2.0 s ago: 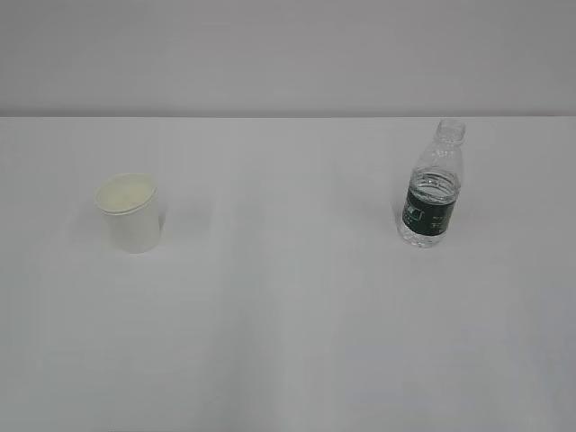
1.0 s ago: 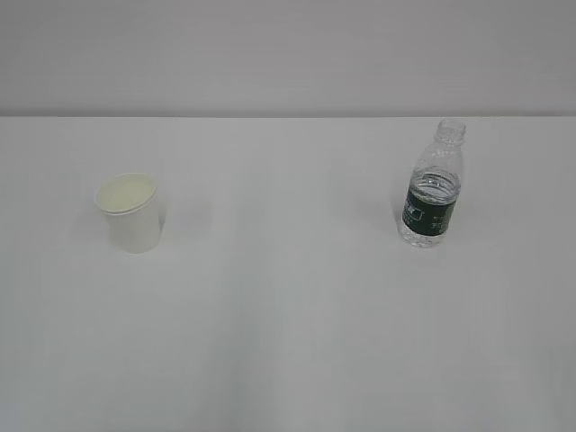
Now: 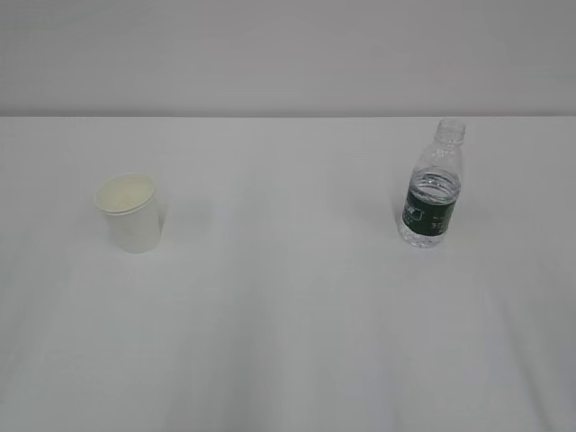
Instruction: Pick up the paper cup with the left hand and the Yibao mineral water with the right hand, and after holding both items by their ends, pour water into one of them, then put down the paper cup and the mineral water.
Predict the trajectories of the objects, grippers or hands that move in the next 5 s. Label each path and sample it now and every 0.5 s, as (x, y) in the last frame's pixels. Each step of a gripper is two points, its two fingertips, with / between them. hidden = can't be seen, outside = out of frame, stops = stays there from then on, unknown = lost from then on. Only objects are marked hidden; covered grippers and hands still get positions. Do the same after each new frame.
robot's left gripper: outside outside outside outside outside outside outside outside outside/(32, 219) (13, 218)/(69, 227) (50, 241)/(101, 247)
robot's right gripper: outside outside outside outside outside outside outside outside (545, 234)/outside (461, 250)/(509, 236) (453, 271)/(499, 260)

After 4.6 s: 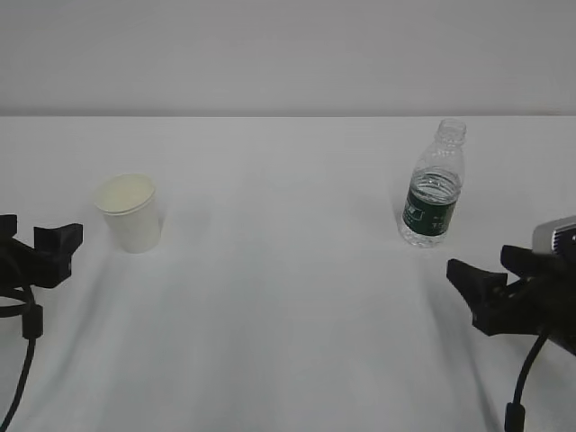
robot's left gripper: (21, 225)/(76, 231) (57, 257)/(106, 262) (83, 279)/(128, 289) (96, 246)/(140, 254) (98, 233)/(142, 240) (98, 233)/(141, 240) (98, 233)/(141, 240) (98, 233)/(141, 240) (98, 231)/(142, 239) (111, 247)/(153, 254) (119, 231)/(159, 238)
robot's right gripper: (454, 268)/(500, 255) (452, 262)/(498, 251) (448, 249)/(494, 237) (437, 241)/(481, 229) (426, 231)/(468, 221) (421, 209)/(462, 199) (413, 214)/(452, 205) (408, 206)/(444, 197) (405, 208)/(437, 198) (403, 209)/(434, 199) (401, 210)/(431, 199)

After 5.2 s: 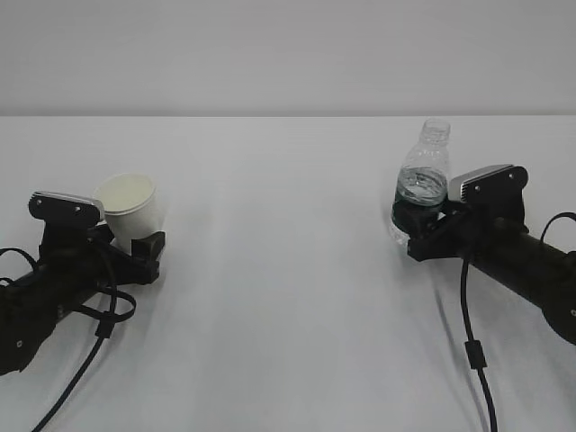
white paper cup: (130, 212) (131, 213) (131, 212) (140, 214) (165, 197) (196, 212) (215, 238) (250, 238) (270, 239) (279, 245) (286, 256)
clear water bottle with green label: (420, 185) (419, 185) (419, 186) (417, 187) (405, 183) (400, 172) (390, 183) (383, 199) (380, 200) (377, 189) (372, 191)
robot's left gripper: (119, 231)/(159, 238) (120, 224)/(160, 231) (118, 218)/(159, 224) (130, 219)/(161, 225) (166, 201)/(194, 212) (203, 217)/(225, 232) (216, 242)/(235, 261) (250, 239)/(268, 260) (274, 242)/(290, 266) (283, 245)/(298, 270) (290, 258)/(303, 285)
robot's right gripper: (399, 210)/(429, 199) (398, 210)/(428, 199) (398, 211)/(428, 199) (397, 211)/(427, 200) (386, 214)/(414, 199) (385, 197)/(411, 174) (379, 215)/(401, 187) (375, 236)/(392, 204) (379, 229)/(390, 193) (372, 221)/(378, 181) (375, 216)/(377, 175)

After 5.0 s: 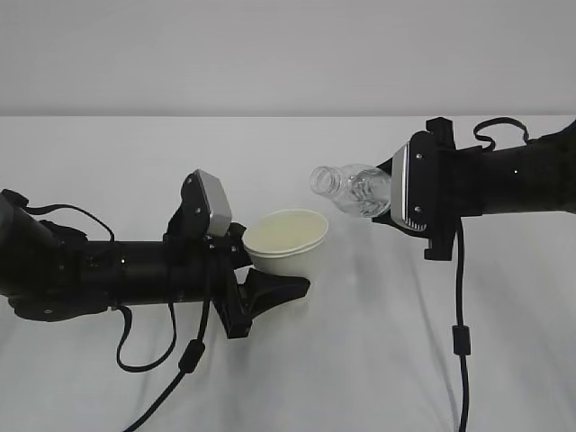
white paper cup: (286, 257) (288, 255) (291, 254) (295, 264) (298, 272) (296, 273) (294, 270) stops
clear water bottle with green label: (372, 191) (370, 193) (368, 195) (368, 189) (367, 184) (365, 181) (364, 179) (364, 178) (363, 176) (361, 174) (358, 171)
robot's left gripper: (289, 258)/(303, 285) (294, 249)/(307, 276) (291, 254)/(304, 281) (301, 267)/(311, 295) (300, 273)/(310, 302) (297, 275)/(307, 304) (295, 271)/(306, 298) stops
robot's right gripper: (375, 217)/(377, 176) (369, 216)/(366, 175) (370, 215)/(364, 174) (373, 201)/(365, 161) (374, 201)/(364, 162) (373, 190)/(362, 152) (373, 191)/(359, 153) (373, 186)/(358, 150) (374, 187)/(358, 152) (374, 180)/(357, 144) (367, 180)/(349, 145)

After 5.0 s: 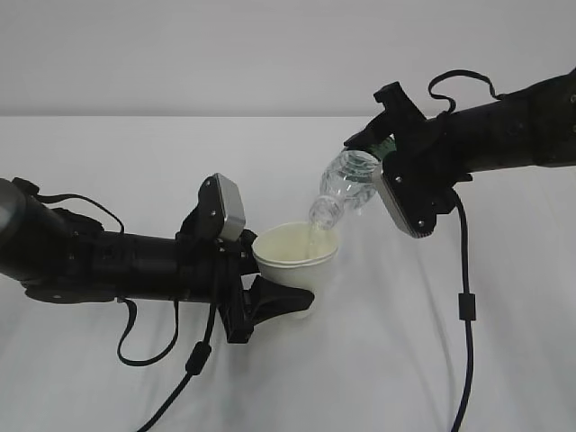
white paper cup: (295, 267) (295, 267) (295, 267) (295, 267) (295, 267) (295, 267) (292, 260) (288, 245) (270, 223) (230, 197) (180, 173)
clear water bottle with green label: (357, 171) (356, 166) (356, 166) (357, 166) (357, 166) (357, 166) (356, 164) (353, 156) (348, 137) (366, 120) (404, 111)
robot's left gripper: (297, 269)/(307, 297) (297, 269)/(307, 297) (297, 269)/(307, 297) (297, 269)/(307, 297) (297, 269)/(307, 297) (297, 269)/(307, 297) (295, 262)/(307, 288) (288, 246)/(302, 270) (276, 226)/(293, 247) (231, 200)/(250, 214) (178, 177)/(199, 189)
robot's right gripper: (368, 180)/(350, 145) (367, 174)/(349, 139) (368, 174)/(350, 139) (368, 174)/(350, 139) (368, 175)/(350, 140) (368, 175)/(350, 140) (366, 176)/(351, 139) (360, 177)/(356, 137) (354, 173)/(361, 134) (354, 146)/(374, 115) (396, 141)/(425, 120)

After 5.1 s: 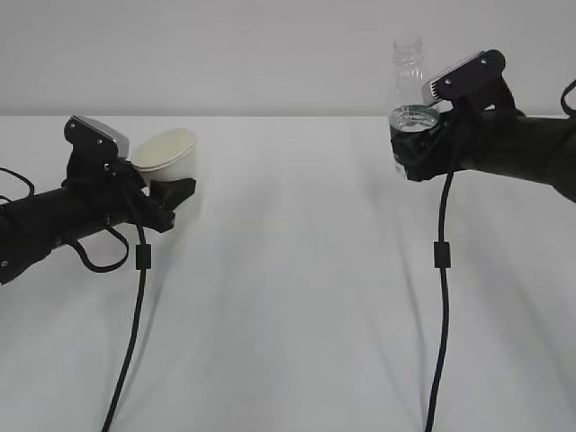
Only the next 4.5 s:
white paper cup: (168, 167) (138, 160) (127, 164) (118, 167) (114, 170) (114, 182) (115, 183) (115, 184) (110, 186) (110, 186)
clear water bottle with green label: (413, 109) (424, 125) (432, 129) (438, 133) (440, 144) (441, 150) (444, 148) stops
robot's left gripper: (167, 172)/(189, 184) (134, 166)/(159, 175) (118, 171)/(145, 178) (113, 173)/(141, 180) (107, 182)/(136, 187) (108, 188)/(137, 193) (105, 187)/(140, 193) (103, 185)/(142, 193) (91, 182)/(132, 191) (74, 196)/(117, 206)
robot's right gripper: (399, 144)/(428, 126) (408, 153)/(440, 141) (415, 153)/(448, 143) (422, 153)/(456, 144) (423, 160)/(457, 153) (422, 170)/(456, 163) (426, 169)/(463, 165) (423, 176)/(464, 171) (428, 180)/(470, 174) (441, 183)/(486, 176)

